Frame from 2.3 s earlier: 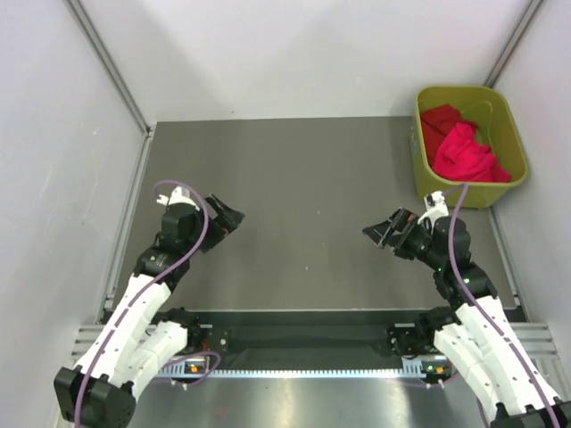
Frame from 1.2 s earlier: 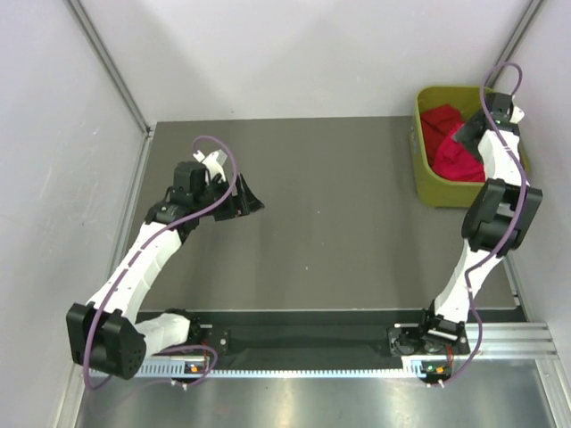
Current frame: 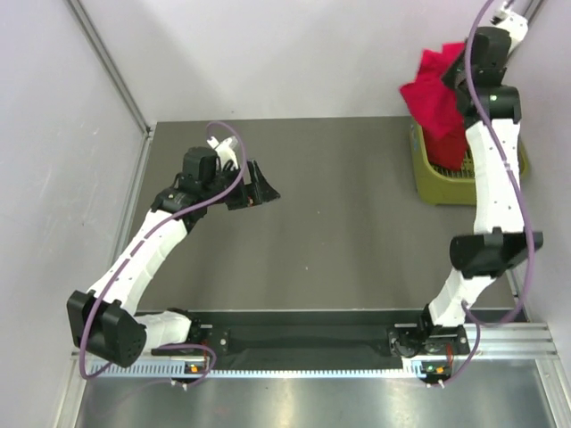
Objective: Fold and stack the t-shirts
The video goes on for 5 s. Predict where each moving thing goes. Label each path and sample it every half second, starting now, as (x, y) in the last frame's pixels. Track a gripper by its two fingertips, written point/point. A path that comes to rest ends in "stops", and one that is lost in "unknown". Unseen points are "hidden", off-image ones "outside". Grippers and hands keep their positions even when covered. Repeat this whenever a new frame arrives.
bright pink-red t-shirt: (439, 87) (356, 147) (315, 229) (315, 229) (315, 229) (314, 221) (299, 223) (289, 258) (286, 275) (282, 267) (283, 267)
robot's left gripper: (259, 200)/(279, 195) (228, 197)/(252, 185) (254, 238)/(274, 226) (292, 217)/(301, 212) (305, 219)/(312, 214) (302, 202)/(302, 202) (231, 171)/(231, 171) (217, 263)/(219, 261) (229, 233)/(229, 233) (242, 176)/(242, 176) (237, 187)/(237, 187)
robot's right gripper: (453, 71)/(454, 71) (344, 173)/(368, 176) (341, 252)/(360, 256) (327, 240)/(336, 242) (328, 237)/(335, 239) (349, 234)/(349, 234) (375, 192)/(375, 192) (387, 264)/(387, 264) (379, 247)/(379, 247) (339, 239)/(358, 238) (325, 241)/(333, 238)

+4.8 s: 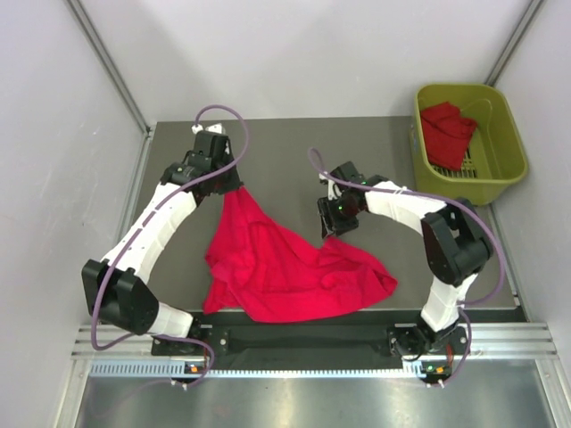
bright pink-red t-shirt: (283, 267) (283, 267) (279, 243) (272, 189) (265, 213) (289, 212) (296, 199) stops
robot's left gripper: (239, 184)/(239, 184) (234, 187)/(234, 187) (212, 151)/(212, 151) (136, 140)/(136, 140) (135, 89)/(135, 89) (216, 97)/(216, 97) (231, 114)/(231, 114) (214, 119)/(235, 113) (195, 181)/(213, 172) (215, 268)/(225, 258) (213, 287)/(223, 277)
robot's right gripper: (324, 237)/(336, 234) (332, 241)/(332, 241) (351, 183)/(351, 183) (421, 165)/(421, 165) (439, 139)/(439, 139) (400, 130)/(400, 130) (384, 134)/(384, 134) (387, 112)/(404, 114) (361, 180)/(383, 183) (365, 227)/(385, 231) (379, 239)/(393, 246)

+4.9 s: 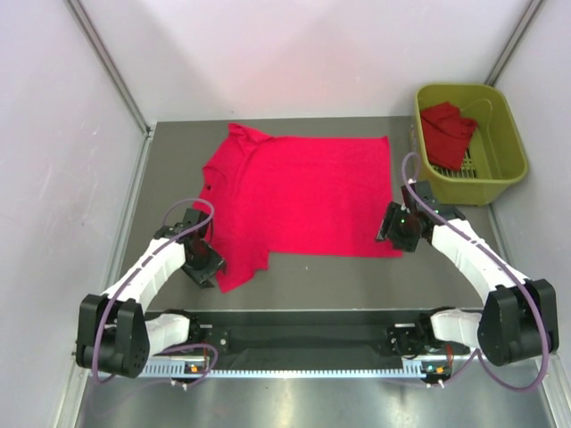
bright pink-red t-shirt: (296, 199) (296, 199) (296, 199) (296, 198) (296, 198) (297, 194) (297, 183) (281, 138) (271, 141) (295, 211) (304, 228)
robot's left gripper: (213, 285)/(223, 275) (215, 291)/(223, 283) (220, 283)/(220, 283) (220, 274)/(220, 274) (222, 267)/(222, 267) (221, 253)/(221, 253) (218, 197)/(218, 197) (189, 76)/(189, 76) (67, 69)/(67, 69) (150, 51)/(150, 51) (242, 140)/(242, 140)
robot's right gripper: (377, 240)/(393, 246) (381, 241)/(396, 248) (395, 247)/(409, 256) (396, 251)/(405, 259) (395, 248)/(401, 254) (397, 251)/(397, 251) (386, 209)/(386, 209) (402, 115)/(402, 115) (468, 132)/(468, 132) (433, 133)/(433, 133) (390, 157)/(390, 157)

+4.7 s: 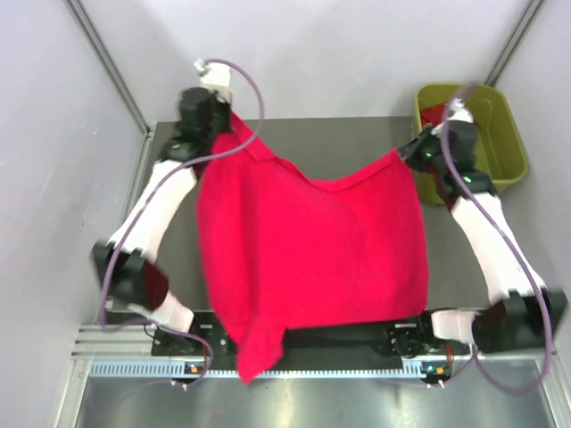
bright pink-red t-shirt: (306, 243) (302, 214) (298, 184) (294, 155) (278, 149) (273, 203) (297, 228) (297, 225) (297, 220) (293, 209) (292, 205)
robot's left gripper: (224, 108)/(224, 108) (245, 136)/(245, 136) (238, 124)/(238, 124) (186, 57)/(186, 57) (58, 78)/(58, 78) (143, 69)/(143, 69) (216, 139)/(216, 139) (229, 130)/(229, 130) (226, 122)/(226, 122) (203, 102)/(218, 98) (214, 171)/(227, 167)
robot's right gripper: (400, 149)/(400, 149) (389, 145)/(389, 145) (397, 140)/(397, 140) (421, 100)/(421, 100) (460, 106)/(460, 106) (431, 112)/(431, 112) (390, 144)/(390, 144) (394, 142)/(394, 142) (392, 140)/(392, 140) (383, 127)/(394, 130) (381, 175)/(398, 181)

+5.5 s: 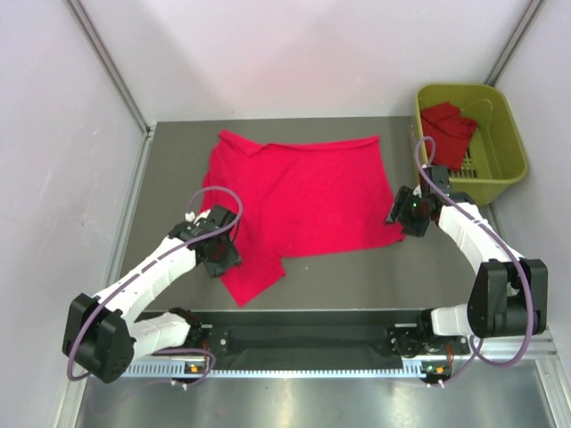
bright pink-red t-shirt: (292, 205) (292, 205) (292, 205) (292, 205) (292, 204) (293, 203) (293, 202) (293, 202) (293, 202) (296, 190) (290, 173)
robot's left gripper: (225, 272)/(237, 266) (228, 295)/(239, 288) (229, 308)/(238, 302) (236, 303)/(238, 301) (237, 283)/(237, 283) (241, 265)/(241, 265) (241, 259)/(241, 259) (240, 256)/(240, 256) (238, 254)/(238, 254) (232, 225)/(232, 225) (213, 152)/(213, 152)
robot's right gripper: (386, 223)/(401, 231) (391, 229)/(405, 238) (391, 230)/(407, 241) (392, 229)/(408, 240) (394, 234)/(409, 246) (386, 231)/(397, 247) (396, 233)/(401, 243) (399, 228)/(402, 238) (402, 230)/(402, 234) (405, 222)/(405, 222) (410, 175)/(410, 175)

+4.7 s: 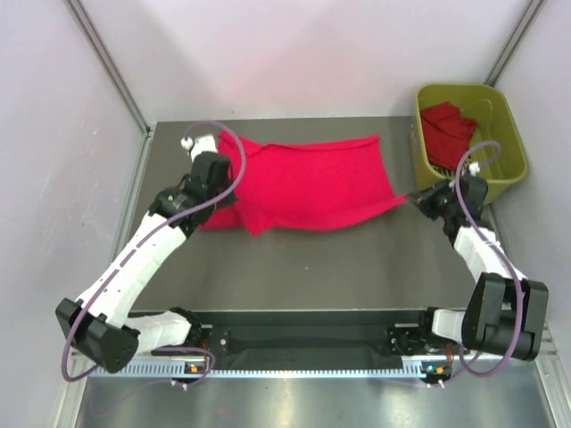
bright pink-red t-shirt: (298, 185) (287, 168) (283, 133) (272, 109) (248, 147) (286, 224) (307, 226) (309, 223) (310, 225) (310, 232) (310, 234)
robot's left gripper: (228, 192)/(228, 192) (199, 138)/(199, 138) (172, 80)/(172, 80) (140, 27)/(140, 27) (14, 67)/(14, 67) (181, 79)/(181, 79) (225, 136)/(225, 136) (229, 141)/(229, 141) (229, 155)/(229, 155) (226, 188)/(226, 188) (223, 198)/(223, 198)
robot's right gripper: (409, 195)/(409, 195) (410, 170)/(410, 170) (404, 111)/(404, 111) (427, 67)/(427, 67) (462, 103)/(462, 103) (425, 130)/(425, 130) (396, 146)/(396, 146) (395, 139)/(395, 139) (394, 158)/(394, 158) (398, 169)/(398, 169) (402, 174)/(402, 174)

